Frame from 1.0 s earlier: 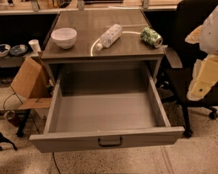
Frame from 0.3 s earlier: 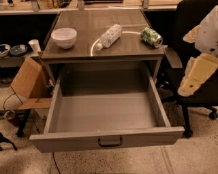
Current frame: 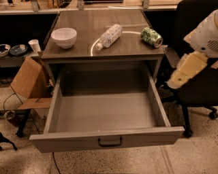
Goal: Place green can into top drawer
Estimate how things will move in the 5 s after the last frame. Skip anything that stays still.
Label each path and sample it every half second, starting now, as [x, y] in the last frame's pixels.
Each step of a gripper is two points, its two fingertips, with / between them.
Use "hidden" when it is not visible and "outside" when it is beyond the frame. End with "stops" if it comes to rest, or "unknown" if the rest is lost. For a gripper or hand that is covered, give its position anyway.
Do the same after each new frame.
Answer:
robot gripper with yellow fingers: [173, 86]/[186, 39] [164, 75]/[190, 45] [157, 61]/[183, 48] [144, 59]/[168, 45] [131, 57]/[153, 42] [120, 54]/[140, 38] [111, 47]/[131, 33] [122, 42]/[140, 29] [131, 40]/[149, 28] [136, 41]/[152, 30] [140, 43]/[155, 33]

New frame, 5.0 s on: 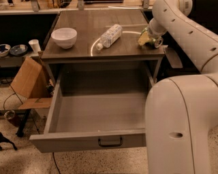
green can: [152, 37] [151, 35] [150, 32] [147, 36] [142, 50] [137, 67] [134, 88] [131, 98] [129, 109] stops
robot gripper with yellow fingers: [140, 43]/[155, 33] [140, 40]/[154, 31] [141, 36]/[153, 29] [139, 39]/[151, 32] [134, 54]/[145, 46] [129, 71]/[141, 63] [127, 91]/[138, 84] [125, 102]/[135, 94] [123, 113]/[133, 104] stops

